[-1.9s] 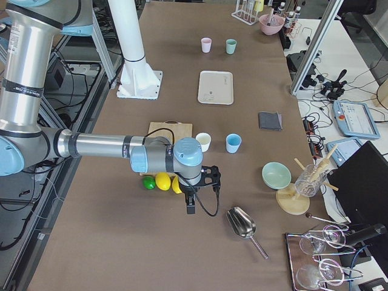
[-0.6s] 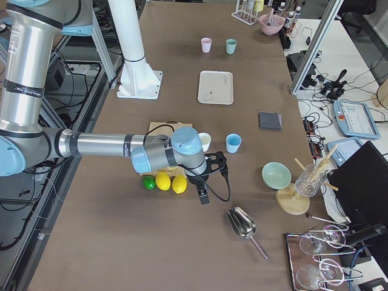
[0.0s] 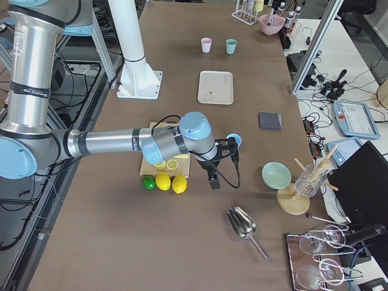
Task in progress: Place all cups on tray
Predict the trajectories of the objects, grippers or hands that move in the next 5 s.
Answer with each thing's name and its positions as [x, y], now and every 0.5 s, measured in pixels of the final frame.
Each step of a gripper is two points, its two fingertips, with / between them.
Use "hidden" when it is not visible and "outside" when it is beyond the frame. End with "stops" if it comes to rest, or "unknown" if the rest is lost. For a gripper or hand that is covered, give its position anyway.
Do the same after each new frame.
pink cup: [206, 45] [206, 45] [206, 45] [206, 45] [206, 45] [207, 44] [207, 47] [207, 58] [206, 68] stops
robot's left gripper: outside outside/[226, 4] [220, 17]/[218, 21] [212, 31]/[210, 35] [208, 38]/[206, 42] [207, 41]/[207, 41] [209, 44]/[209, 44] [207, 59]/[207, 60] [207, 64]/[207, 65] [208, 67]/[208, 68] [217, 56]/[216, 61]
robot's right gripper: [214, 165]/[217, 186] [219, 152]/[219, 172] [217, 148]/[215, 165] [216, 149]/[215, 166] [216, 150]/[215, 167] [216, 150]/[215, 167] [216, 150]/[215, 167] [216, 150]/[215, 167] [216, 149]/[215, 167] [217, 149]/[215, 166] [227, 141]/[227, 158]

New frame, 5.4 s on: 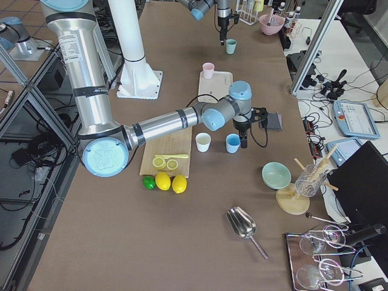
blue cup: [233, 143] [233, 141] [233, 139] [232, 135] [229, 119] [227, 103] [225, 92] [225, 92] [225, 92] hidden hidden
robot's left gripper: [224, 40]/[222, 45] [226, 34]/[223, 40] [226, 33]/[224, 39] [227, 33]/[224, 39] [228, 31]/[226, 37] [229, 31]/[227, 36] [229, 31]/[227, 37] [232, 29]/[230, 35] [234, 32]/[232, 38] [234, 38]/[231, 44] [230, 44]/[229, 47]
robot's right gripper: [242, 132]/[243, 148] [238, 134]/[240, 147] [233, 143]/[234, 151] [232, 136]/[232, 136] [230, 107]/[229, 107] [224, 92]/[224, 92] [224, 88]/[223, 91] [226, 76]/[222, 87] [224, 84]/[221, 95] [221, 93]/[220, 106] [221, 101]/[220, 114]

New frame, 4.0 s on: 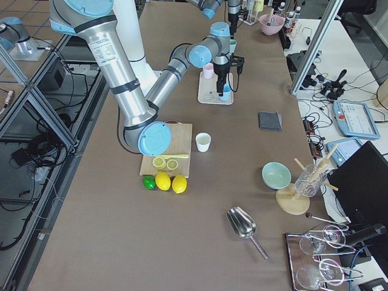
green cup: [231, 46] [231, 47] [230, 48] [230, 51] [228, 60] [227, 70] stops
white cup: [203, 142] [203, 142] [203, 142] [203, 142] [203, 142] [203, 142] [203, 142] [203, 142] [203, 142] [203, 142] [206, 130]
robot's left gripper: [234, 32]/[232, 38] [234, 38]/[231, 44] [230, 44]/[229, 47] [230, 45]/[230, 45] [226, 58]/[226, 58] [227, 66]/[227, 66] [229, 62]/[229, 65] [237, 43]/[236, 48] [239, 40]/[237, 45] stops
robot's right gripper: [224, 84]/[221, 95] [221, 93]/[220, 106] [221, 101]/[220, 114] [217, 116]/[218, 131] [215, 132]/[217, 148] [213, 139]/[216, 155] [213, 145]/[215, 161] [214, 138]/[213, 155] [209, 139]/[207, 154] [204, 140]/[203, 154] [204, 141]/[203, 150]

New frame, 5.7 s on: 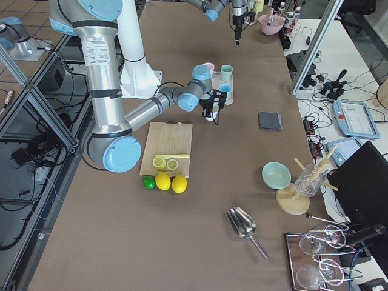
white cup: [211, 112] [210, 104] [210, 96] [209, 89] hidden hidden hidden hidden [209, 89] stops
robot's left gripper: [239, 38]/[237, 44] [239, 37]/[237, 43] [239, 37]/[237, 43] [239, 37]/[237, 43] [240, 28]/[238, 34] outside/[239, 7] outside outside outside stops
robot's right gripper: [209, 118]/[209, 119] [206, 93]/[206, 93] [207, 87]/[206, 87] [216, 83]/[212, 90] [227, 85]/[223, 97] [232, 118]/[233, 133] [224, 161]/[227, 180] [200, 187]/[199, 209] [195, 193]/[194, 215] [194, 194]/[192, 216] [192, 195]/[191, 217]

